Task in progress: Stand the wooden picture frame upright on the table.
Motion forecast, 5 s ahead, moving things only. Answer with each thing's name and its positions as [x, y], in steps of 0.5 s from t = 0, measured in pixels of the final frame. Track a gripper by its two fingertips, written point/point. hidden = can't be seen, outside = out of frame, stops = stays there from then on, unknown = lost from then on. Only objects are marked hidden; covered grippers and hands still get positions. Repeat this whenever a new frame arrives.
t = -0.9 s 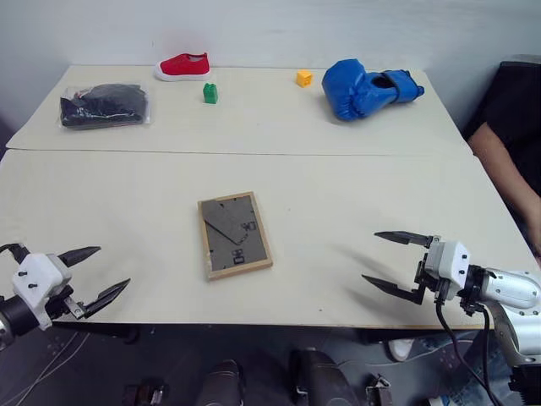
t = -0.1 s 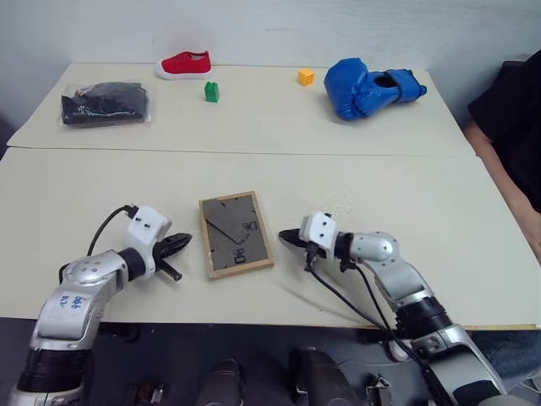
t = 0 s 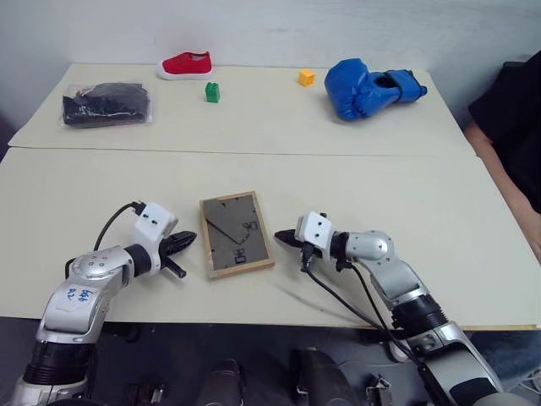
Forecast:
wooden picture frame: [236, 234] [247, 237] [250, 239] [254, 239] [256, 235] [250, 230] [251, 230] [255, 232] [256, 227] [262, 221] [271, 211]
left gripper: [196, 233]/[197, 235] [206, 240]/[211, 244] [208, 258]/[210, 261] [235, 252]/[229, 256] [256, 251]/[250, 256] [256, 253]/[254, 259] [257, 258]/[255, 264] [258, 263]/[257, 269] [257, 257]/[255, 263] [263, 247]/[260, 253] [274, 232]/[268, 246]
right gripper: [275, 233]/[274, 236] [296, 242]/[295, 245] [309, 250]/[308, 252] [288, 259]/[287, 261] [283, 258]/[282, 262] [305, 259]/[303, 266] [293, 239]/[293, 263] [272, 214]/[274, 258] [285, 190]/[284, 242] [292, 186]/[292, 220] [283, 186]/[285, 203]

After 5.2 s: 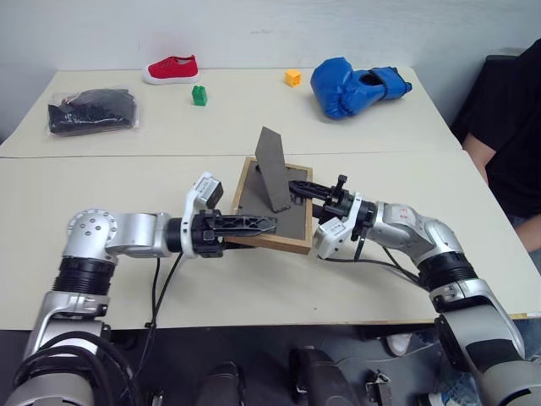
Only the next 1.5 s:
wooden picture frame: [273, 204] [287, 191] [304, 179] [311, 174]
left gripper: [277, 223]/[270, 242] [240, 218]/[240, 243] [212, 213]/[223, 246] [201, 209]/[216, 246]
right gripper: [286, 184]/[286, 195] [292, 187]/[294, 192] [298, 196]/[303, 194] [301, 200]/[308, 195]

